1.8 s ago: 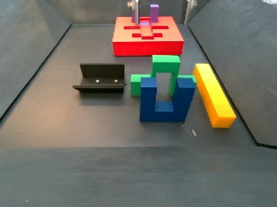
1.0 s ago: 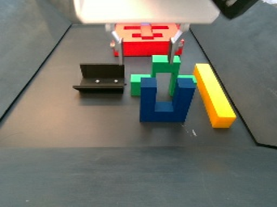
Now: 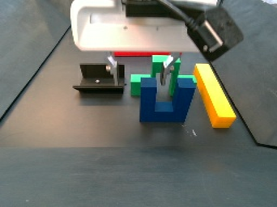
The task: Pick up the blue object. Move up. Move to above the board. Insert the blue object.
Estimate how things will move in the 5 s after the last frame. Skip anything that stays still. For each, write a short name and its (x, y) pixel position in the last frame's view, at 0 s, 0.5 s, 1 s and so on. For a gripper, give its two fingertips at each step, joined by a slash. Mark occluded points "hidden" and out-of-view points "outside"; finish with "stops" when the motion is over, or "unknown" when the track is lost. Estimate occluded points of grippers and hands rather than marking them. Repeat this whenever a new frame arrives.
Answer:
blue U-shaped block: (166, 100) (166, 100) (166, 100) (166, 100) (166, 100) (165, 99) (162, 98) (163, 96) (161, 85) (167, 41) hidden
gripper: (117, 82)/(159, 83) (119, 93)/(159, 94) (120, 95)/(159, 95) (119, 95)/(159, 96) (117, 94)/(157, 96) (128, 93)/(146, 94) (131, 93)/(149, 94) (135, 92)/(153, 92) (130, 82)/(148, 83) (129, 44)/(152, 45) outside

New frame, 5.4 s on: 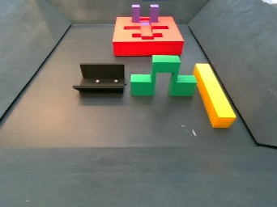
blue U-shaped block: hidden hidden hidden hidden hidden (145, 0) (145, 3) (146, 7) (147, 12) (145, 16) (147, 18)
gripper: outside outside outside outside outside outside outside outside (127, 7)/(139, 6) (127, 11)/(138, 11) (127, 13)/(139, 13)

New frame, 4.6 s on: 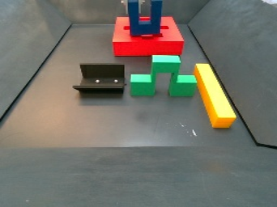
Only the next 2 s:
blue U-shaped block: (145, 17) (147, 18) (147, 19) (148, 20) (148, 27)
gripper: (126, 12)/(138, 12) (128, 13)/(140, 13) (128, 14)/(140, 15) (130, 14)/(141, 14) (131, 19)/(142, 19)

